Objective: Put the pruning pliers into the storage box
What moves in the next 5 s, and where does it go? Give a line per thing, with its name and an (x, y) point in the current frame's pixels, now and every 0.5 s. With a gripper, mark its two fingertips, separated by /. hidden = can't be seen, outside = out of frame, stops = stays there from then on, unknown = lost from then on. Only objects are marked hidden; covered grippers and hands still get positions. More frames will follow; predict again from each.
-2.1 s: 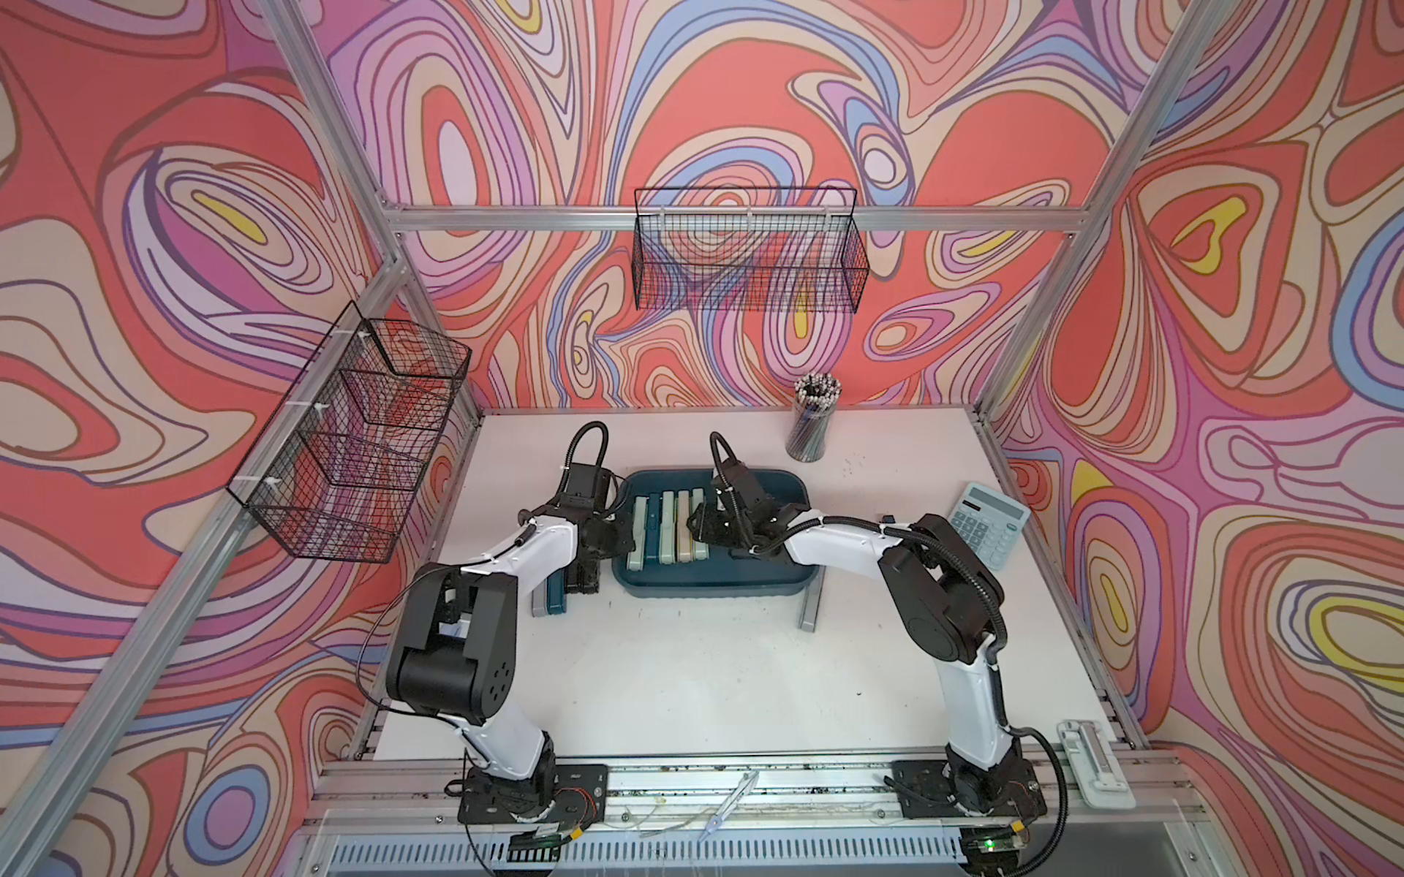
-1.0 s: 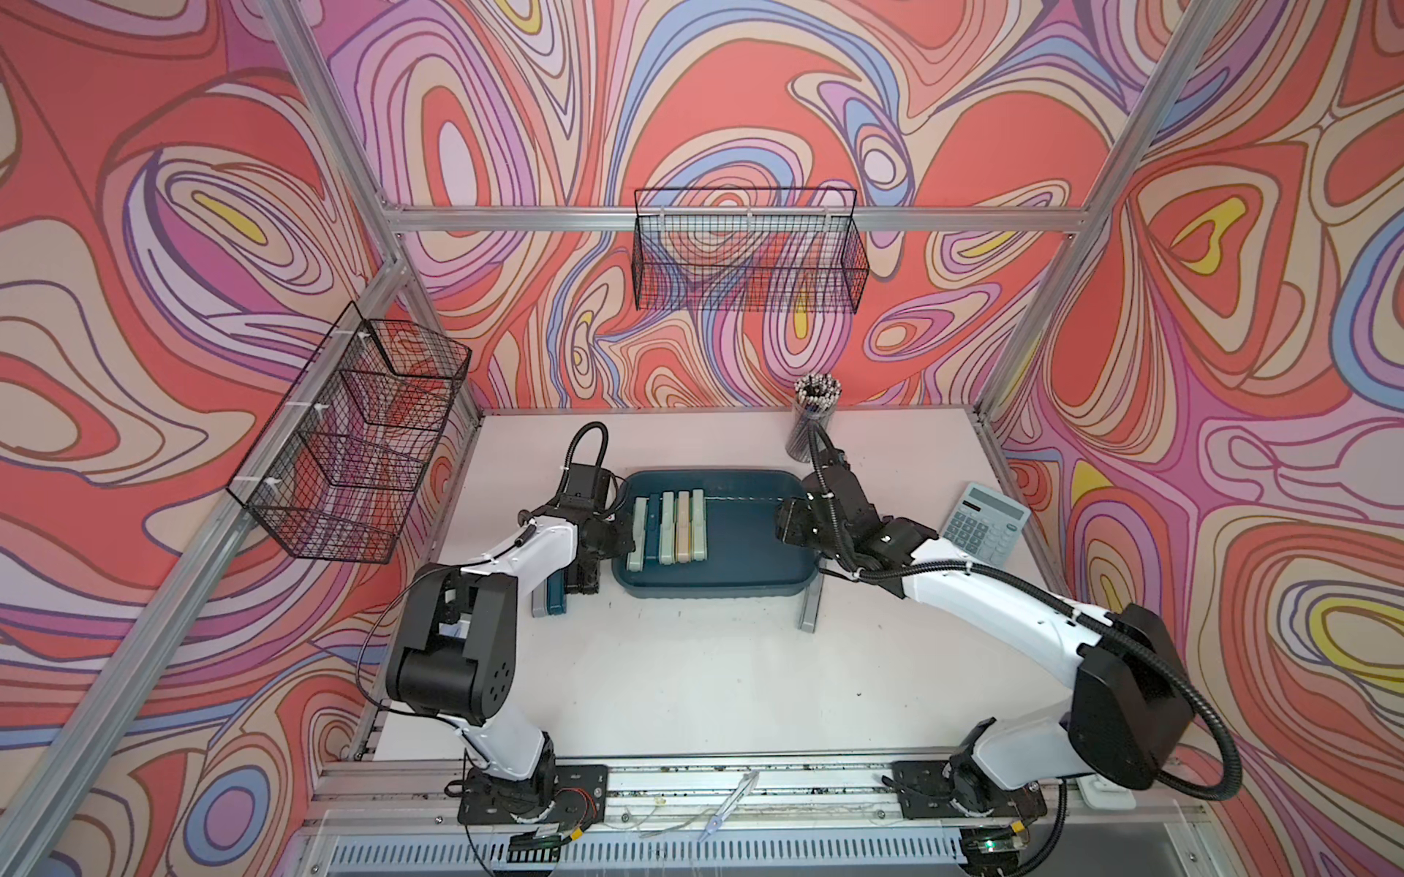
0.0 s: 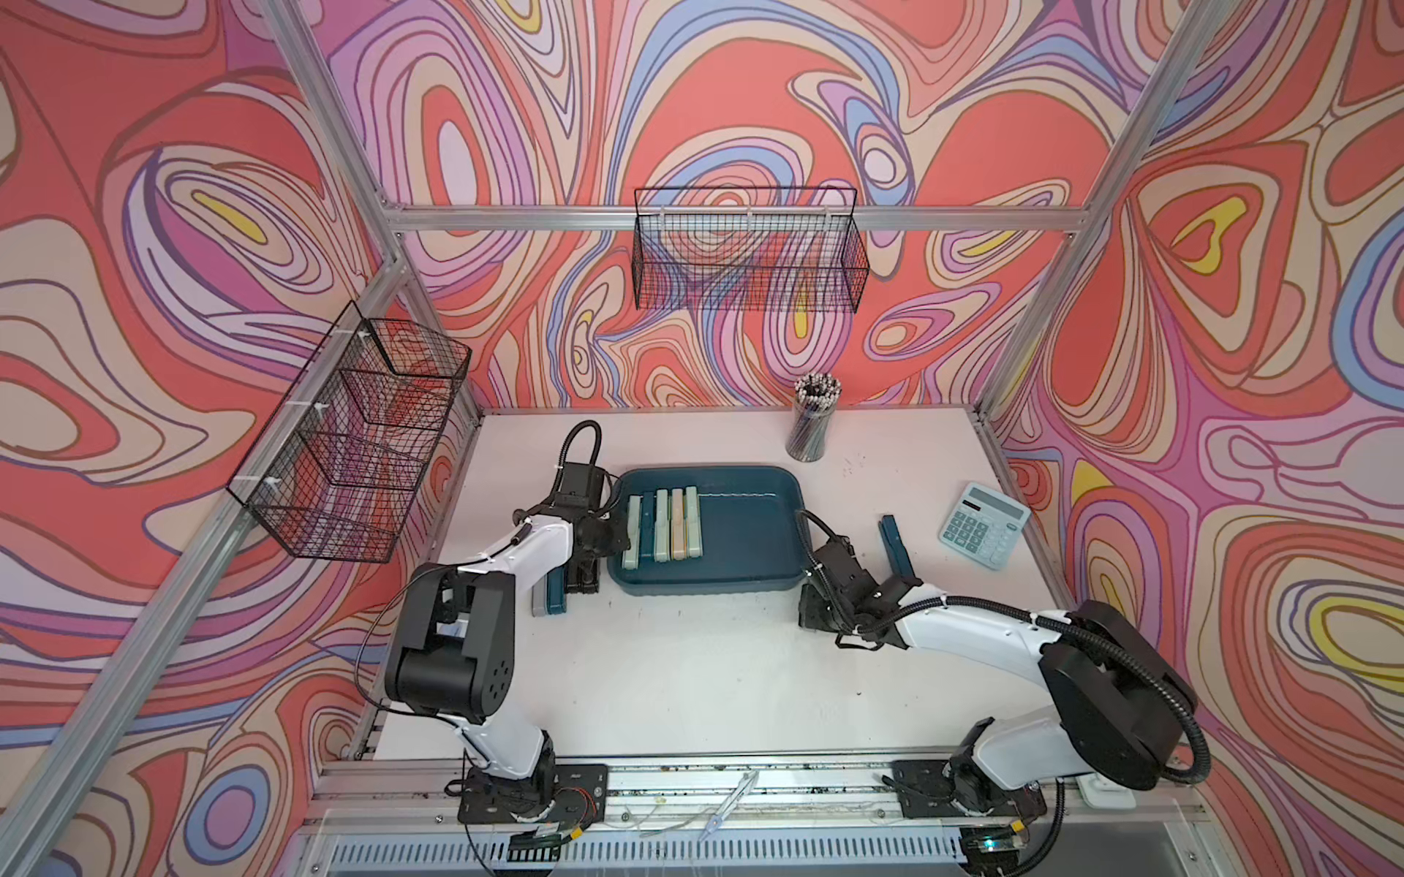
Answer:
gray pruning pliers: (812, 601) (812, 601) (813, 599) (807, 563) (774, 504) (723, 512) (713, 519) stops
right gripper: (801, 610)/(823, 612) (803, 606)/(822, 609) (805, 604)/(822, 606) (799, 575)/(816, 577) (768, 526)/(785, 526) (718, 531)/(734, 531) (706, 529)/(723, 529) (703, 527)/(724, 527) (716, 514)/(740, 514) (829, 520)/(853, 522) (873, 549)/(899, 551)

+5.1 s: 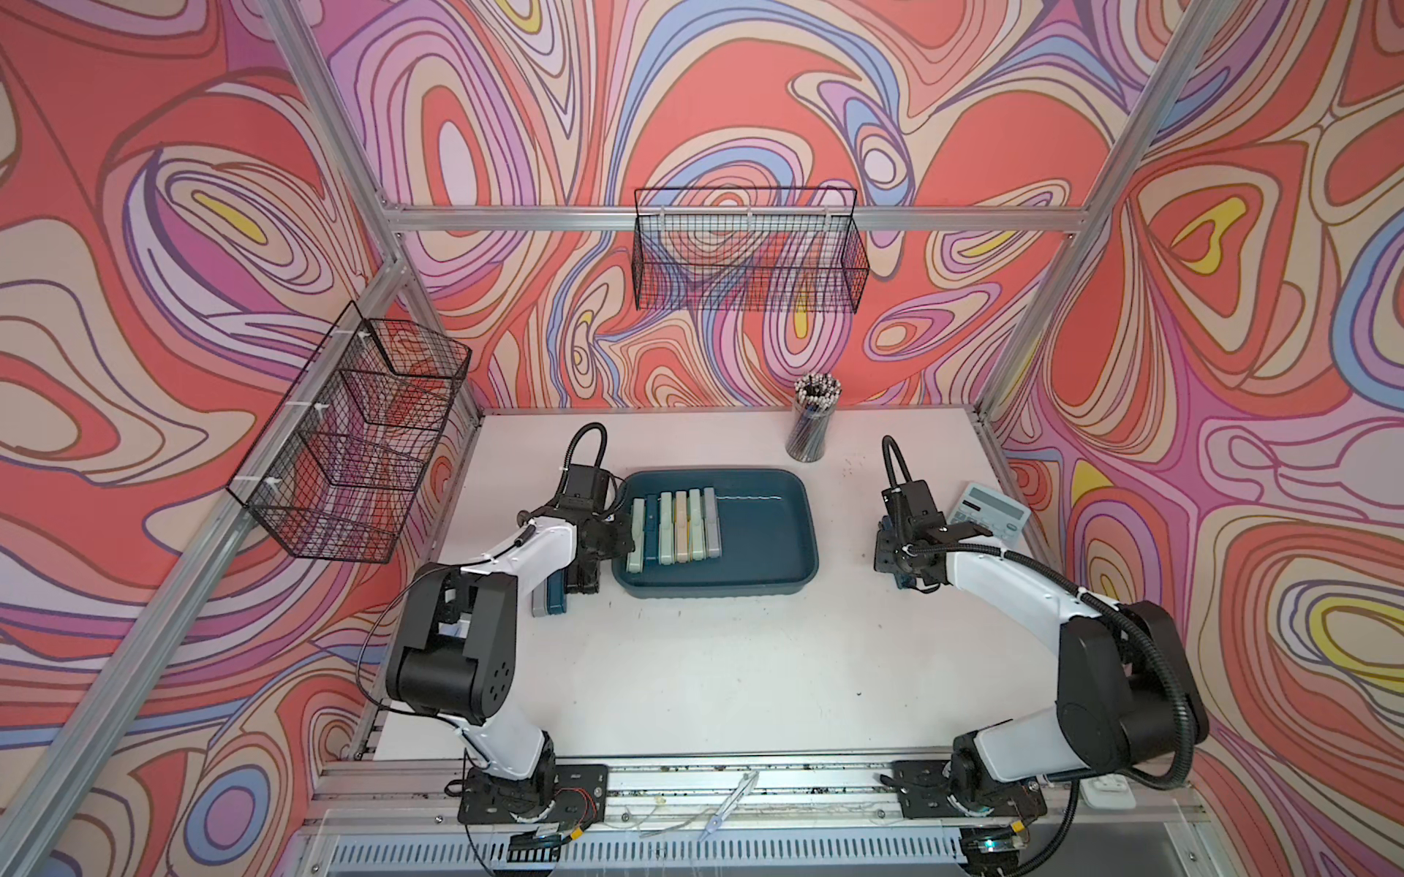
teal pruning pliers: (895, 548) (895, 548) (870, 536) (828, 515) (787, 495) (757, 498) (735, 517) stops
right gripper: (877, 555)/(904, 557) (882, 555)/(904, 555) (861, 545)/(880, 545) (822, 529)/(841, 529) (783, 513)/(801, 513) (754, 514)/(771, 514) (731, 526)/(748, 526) (724, 522)/(746, 522) (726, 517)/(748, 517) (780, 517)/(802, 517) (809, 523)/(829, 523)

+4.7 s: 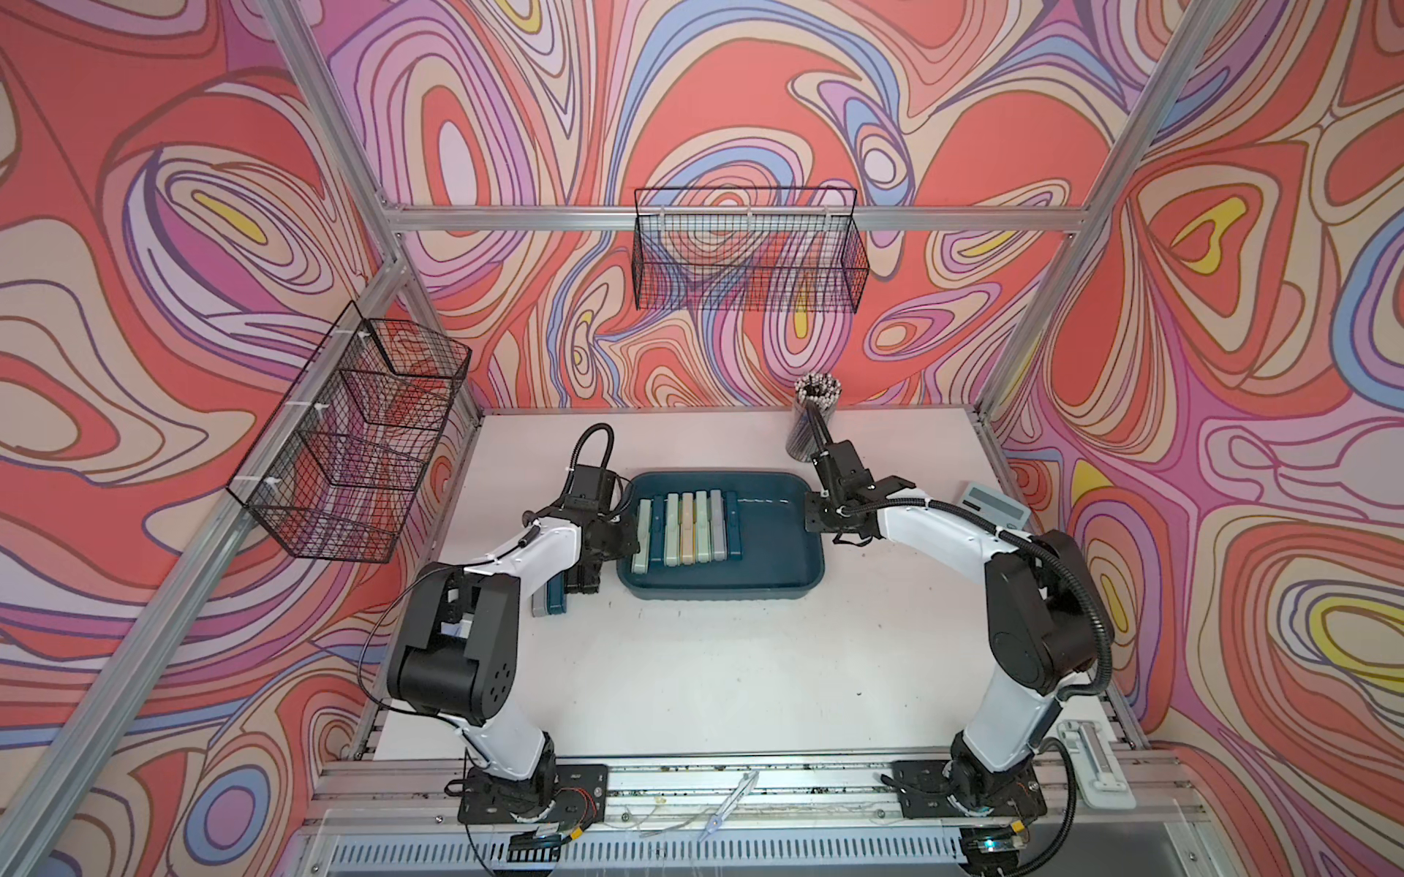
teal storage box: (720, 533) (731, 537) (772, 535) (776, 533) (775, 533) (772, 533) (771, 533) (769, 536) (765, 543) stops
gray pruning pliers: (717, 524) (726, 528) (768, 526) (772, 524) (770, 524) (767, 524) (766, 524) (767, 526) stops
teal pruning pliers: (733, 524) (741, 528) (783, 526) (787, 524) (787, 524) (785, 524) (784, 524) (784, 527) (782, 534) (774, 533) hidden
black pruning pliers: (590, 559) (590, 559) (590, 559) hidden hidden hidden hidden (614, 532) (691, 486) (780, 517) (795, 531)
beige pruning pliers: (702, 526) (713, 531) (752, 526) (756, 526) (756, 526) (754, 526) (752, 526) stops
left gripper: (614, 542)/(627, 542) (623, 542)/(638, 542) (608, 537)/(634, 535) (596, 591)/(624, 587) (591, 593)/(619, 590) (591, 579)/(615, 578) (592, 571)/(613, 570) (611, 544)/(631, 545) (687, 503)/(706, 506) (771, 538)/(788, 542) (785, 547)/(802, 551)
right gripper: (805, 517)/(827, 517) (812, 528)/(831, 528) (853, 533)/(869, 533) (857, 531)/(873, 531) (856, 531)/(871, 531) (853, 531)/(868, 531) (852, 531)/(867, 531) (852, 537)/(868, 538) (852, 554)/(867, 556) stops

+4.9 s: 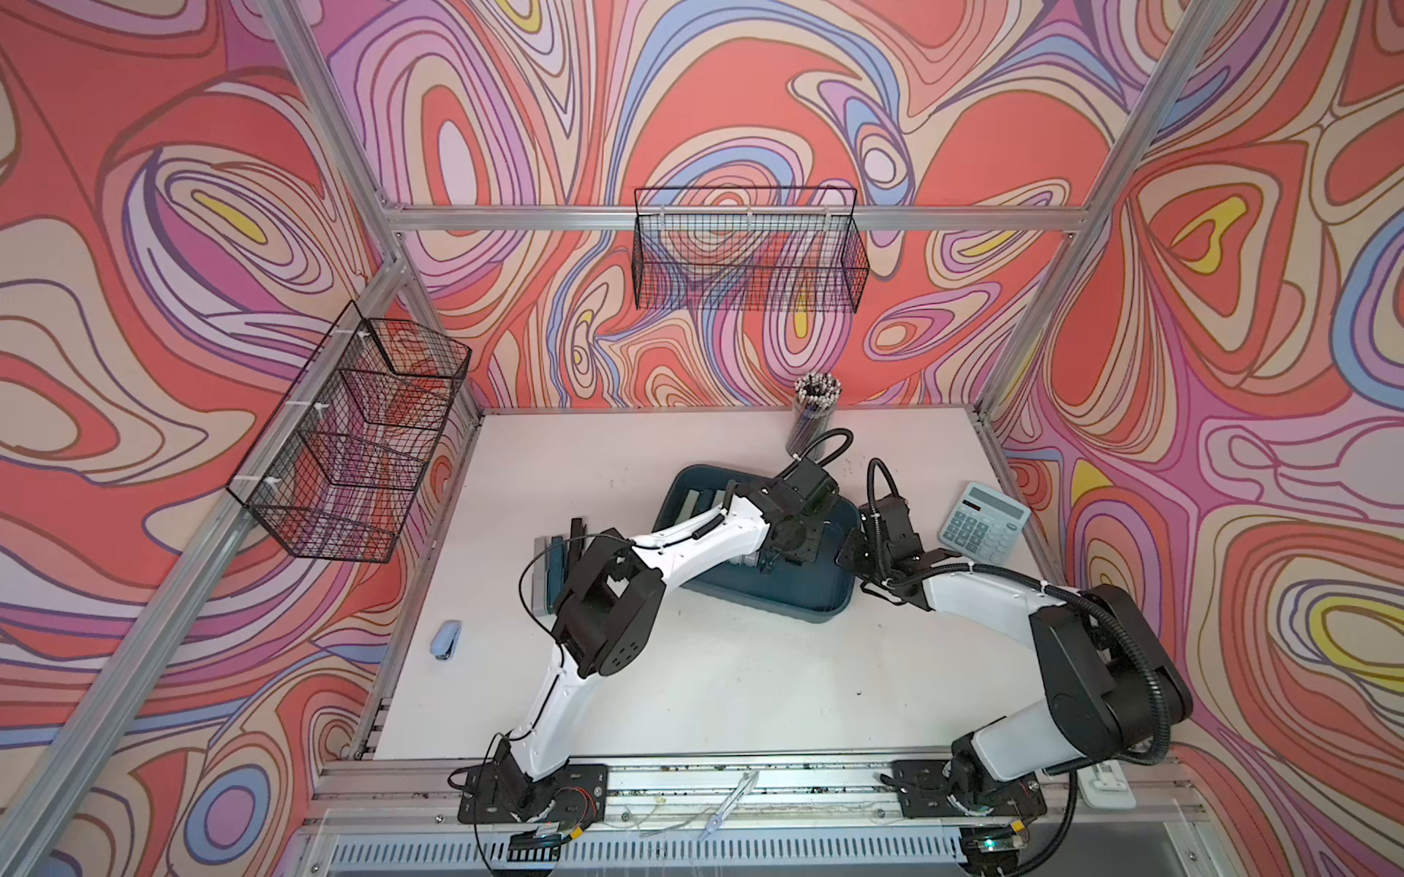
left gripper: (785, 546)/(803, 550) (783, 550)/(801, 555) (780, 550)/(803, 555) (781, 536)/(809, 542) (737, 518)/(765, 523) (659, 528)/(685, 530) (648, 537)/(672, 539) (629, 545)/(654, 546) (594, 563)/(623, 561) (586, 592)/(615, 588) (579, 599)/(607, 592)
right gripper: (842, 555)/(858, 557) (842, 555)/(858, 557) (844, 553)/(861, 556) (845, 540)/(865, 542) (831, 525)/(852, 528) (803, 535)/(822, 539) (794, 542)/(810, 545) (793, 535)/(808, 538) (801, 520)/(816, 524) stops

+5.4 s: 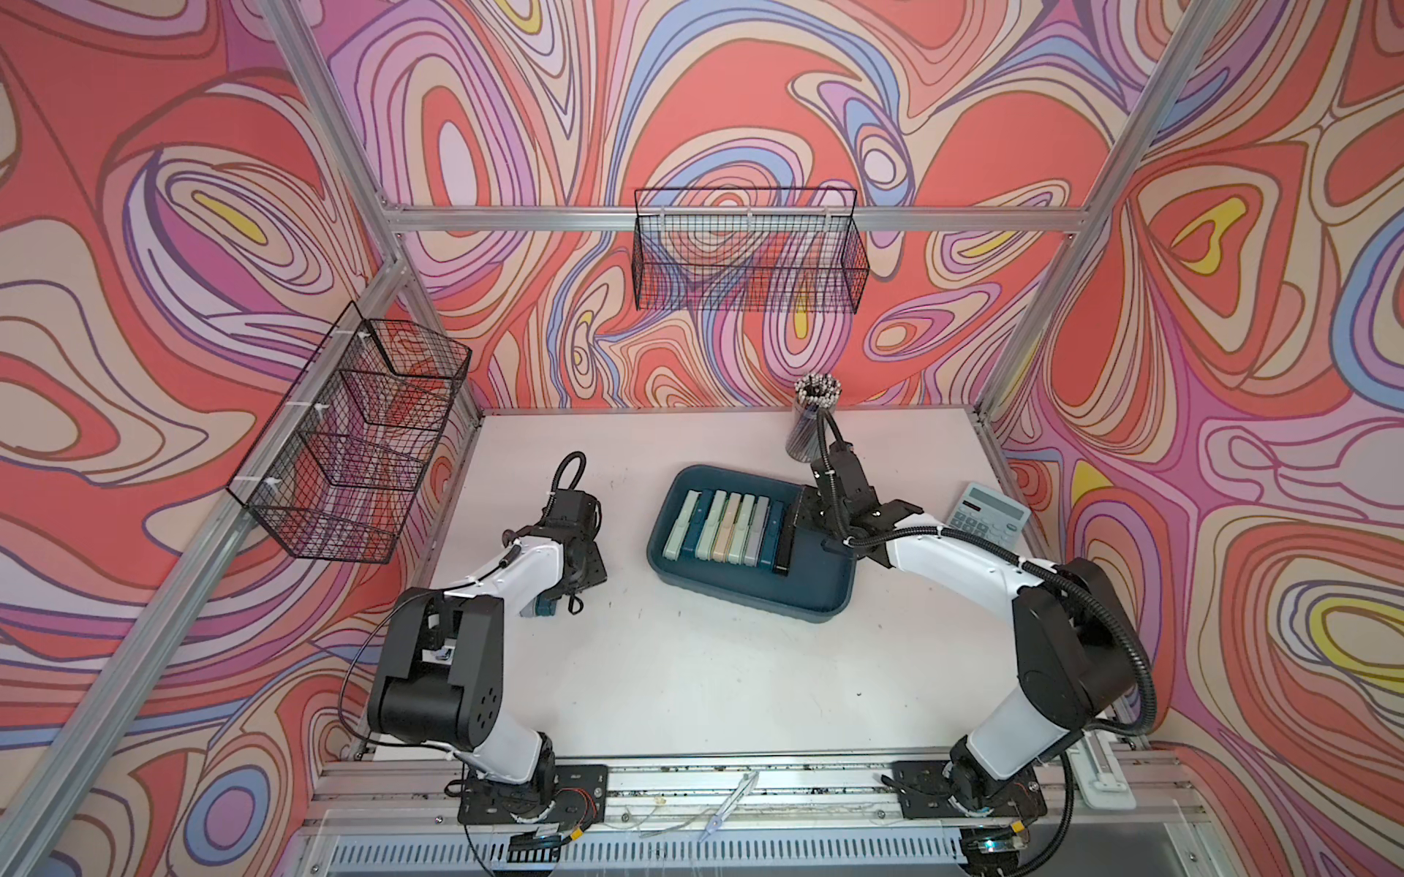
teal storage box: (752, 542) (752, 542) (752, 542) (752, 542) (738, 543) (723, 544) stops
gray pruning pliers: (757, 531) (757, 531) (757, 531) (757, 531) (742, 532) (728, 533) (726, 533) hidden hidden hidden (726, 533)
teal pruning pliers: (772, 533) (772, 533) (772, 533) (772, 533) (757, 534) (743, 536) (741, 537) hidden hidden hidden (741, 537)
black pruning pliers: (785, 539) (785, 539) (785, 539) (785, 539) (771, 540) (757, 542) stops
black pruning pliers: hidden (579, 555) (582, 551) (591, 534) (669, 515) (747, 514) (785, 538) (782, 544) (777, 547) stops
beige pruning pliers: (741, 528) (741, 528) (741, 528) (741, 528) (727, 528) (713, 528) stops
left gripper: (575, 585)/(603, 579) (575, 570)/(599, 568) (577, 564)/(599, 563) (587, 545)/(606, 545) (662, 528)/(681, 530) (738, 528)/(756, 532) (776, 546)/(794, 551) (773, 551)/(791, 555) (768, 554)/(789, 558) (766, 544)/(791, 550) (701, 528)/(730, 532)
right gripper: (801, 511)/(818, 515) (834, 511)/(853, 513) (839, 530)/(857, 532) (842, 544)/(859, 546) (826, 548)/(842, 552) (811, 554)/(827, 558) stops

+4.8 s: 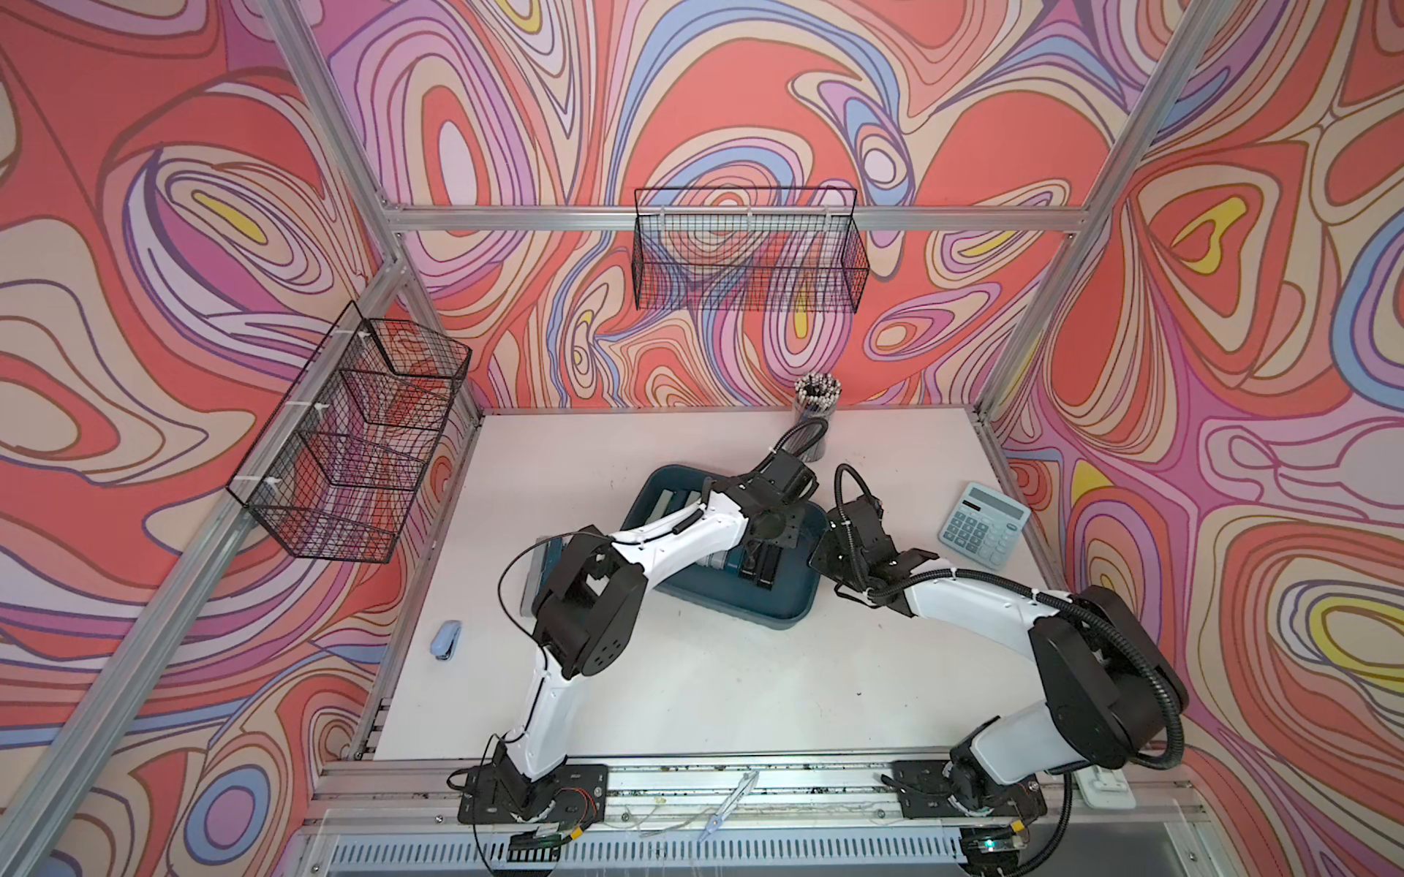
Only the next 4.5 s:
teal pruning pliers: (551, 577) (551, 577) hidden hidden hidden hidden hidden (557, 572) (622, 548) (716, 515)
left gripper: (766, 535)/(794, 542) (627, 520)/(656, 522) (584, 594)/(612, 590) (569, 609)/(597, 602) (556, 619)/(584, 610) (551, 607)/(579, 599) (553, 589)/(579, 584) (557, 588)/(579, 587) (616, 565)/(637, 567) (700, 534)/(720, 540)

